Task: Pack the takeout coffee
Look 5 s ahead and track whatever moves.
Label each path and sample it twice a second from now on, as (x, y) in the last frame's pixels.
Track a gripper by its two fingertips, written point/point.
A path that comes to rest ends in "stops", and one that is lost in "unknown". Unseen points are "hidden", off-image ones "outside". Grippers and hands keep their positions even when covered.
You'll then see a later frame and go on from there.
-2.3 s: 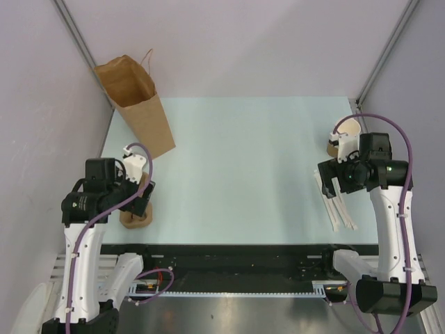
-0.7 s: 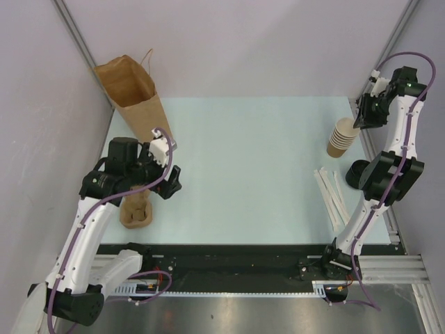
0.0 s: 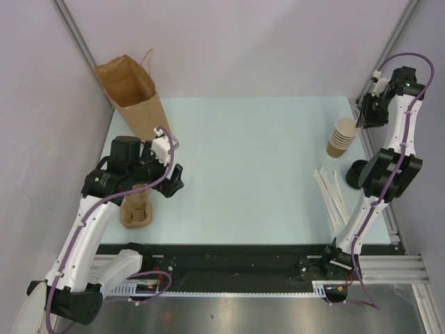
brown paper cup: (345, 132) (345, 132) (345, 132) (348, 130) (352, 127) (355, 121) (346, 111) (293, 147) (242, 186) (240, 188) (238, 191)
robot's left gripper: (165, 168)/(183, 184) (167, 168)/(185, 183) (167, 167)/(185, 182) (168, 166)/(186, 181) (168, 166)/(187, 180) (169, 166)/(187, 180) (171, 166)/(189, 180) (173, 161)/(191, 178) (178, 170)/(195, 185) stops
robot's right gripper: (357, 126)/(364, 127) (358, 127)/(362, 127) (359, 128)/(362, 129) (360, 128)/(360, 128) (367, 125)/(367, 125) (369, 119)/(369, 119) (371, 107)/(371, 107) (281, 143)/(281, 143) (249, 176)/(249, 176) (243, 181)/(245, 179) (263, 162)/(276, 155)

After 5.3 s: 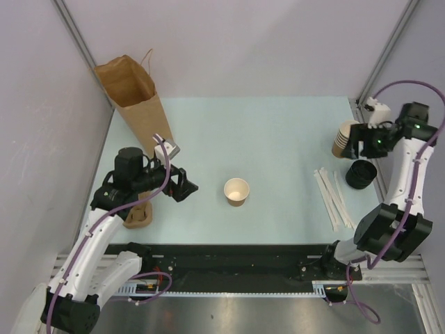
robot's left gripper: (182, 172)/(198, 187) (186, 173)/(200, 188) (189, 172)/(203, 188) stops
robot's right gripper: (341, 155)/(358, 153) (371, 172)/(383, 171) (362, 170)/(369, 168) (358, 172)/(363, 170) (356, 172)/(361, 170) (354, 173)/(359, 171) (354, 174)/(359, 172) (354, 174)/(359, 172) stops

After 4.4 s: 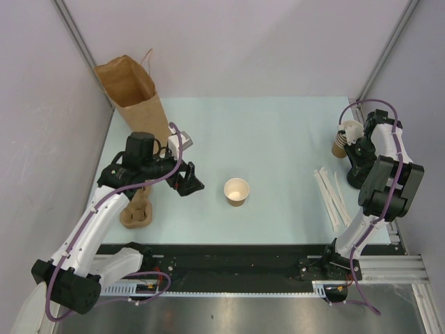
black cup lid: (362, 171) (364, 170) (366, 165) (303, 158) (266, 165) (253, 173) (248, 181) (245, 185) (245, 186) (245, 189) (241, 194)
robot's left gripper: (191, 170)/(204, 186) (191, 170)/(204, 186) (191, 168)/(204, 186) (191, 166)/(201, 192) (203, 154)/(213, 180) (227, 168)/(233, 185) (236, 182)/(238, 191) (240, 185)/(241, 190) (240, 184)/(240, 187) (240, 185)/(240, 185) (238, 184)/(238, 184)
robot's right gripper: (355, 174)/(356, 173) (357, 173)/(357, 173) (360, 167)/(361, 167) (287, 165)/(288, 165) (260, 166)/(260, 165) (254, 170)/(254, 170) (247, 178)/(247, 178) (244, 182)/(244, 182) (244, 184)/(244, 184) (243, 185)/(243, 185) (262, 145)/(260, 153)

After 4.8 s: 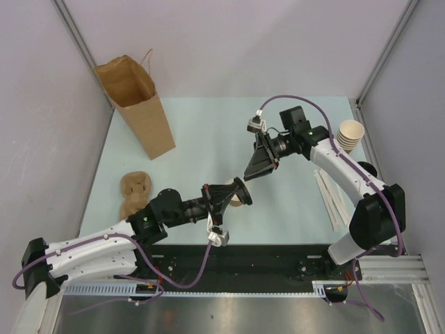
robot's left gripper: (239, 187)/(239, 187) (247, 183)/(247, 183) (230, 186)/(230, 186) (231, 177)/(231, 177) (231, 181)/(231, 181) (230, 181)/(231, 182) (229, 181)/(232, 183) (225, 173)/(233, 178) (219, 165)/(225, 169) (218, 178)/(223, 181) (218, 178)/(222, 179)
robot's right gripper: (245, 174)/(245, 178) (301, 119)/(302, 129) (302, 132)/(322, 129) (290, 157)/(308, 153) (274, 171)/(291, 167) (274, 170)/(291, 166) (274, 170)/(291, 166) (274, 170)/(290, 166) (271, 177)/(279, 176) (260, 198)/(262, 197) (253, 202)/(255, 201)

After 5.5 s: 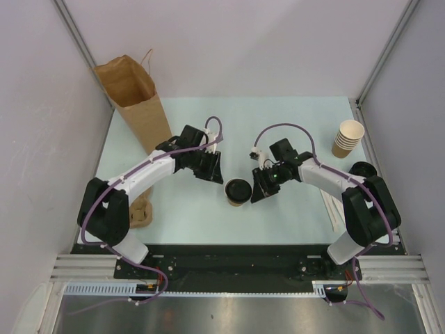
robot's left gripper: (217, 181)/(222, 182) (217, 183)/(223, 184) (217, 183)/(222, 184) (219, 167)/(226, 174) (235, 187)/(236, 187) (236, 188)/(236, 188) (236, 190)/(237, 190) (236, 190)/(236, 190) (236, 191)/(236, 191) (237, 190)/(237, 190) (239, 179)/(239, 179)
robot's right gripper: (251, 201)/(253, 201) (249, 198)/(251, 198) (249, 197)/(252, 196) (256, 184)/(259, 182) (240, 183)/(242, 184) (238, 187)/(240, 188) (239, 188)/(240, 190) (239, 188)/(241, 189) (241, 185)/(242, 186) (239, 185)/(240, 186) (239, 181)/(240, 181)

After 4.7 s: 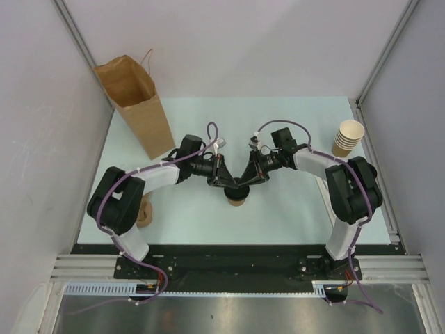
brown paper cup: (236, 192) (236, 192) (236, 192) (236, 192) (236, 192) (236, 192) (236, 192) (233, 191) (197, 179) (169, 171) (165, 170)
black cup lid: (236, 189) (236, 189) (236, 189) (236, 189) (236, 189) (236, 189) (236, 189) (233, 187) (197, 175) (169, 168) (165, 167)
robot's left gripper: (238, 187)/(238, 186) (239, 181)/(239, 180) (239, 180)/(239, 180) (233, 175)/(242, 177) (228, 172)/(242, 191) (229, 176)/(241, 196) (232, 177)/(243, 195) (233, 178)/(242, 194) (204, 171)/(214, 184) (159, 160)/(171, 170) (158, 159)/(173, 172)
robot's right gripper: (238, 184)/(240, 185) (238, 183)/(239, 184) (239, 187)/(240, 188) (242, 175)/(246, 177) (262, 164)/(275, 164) stops

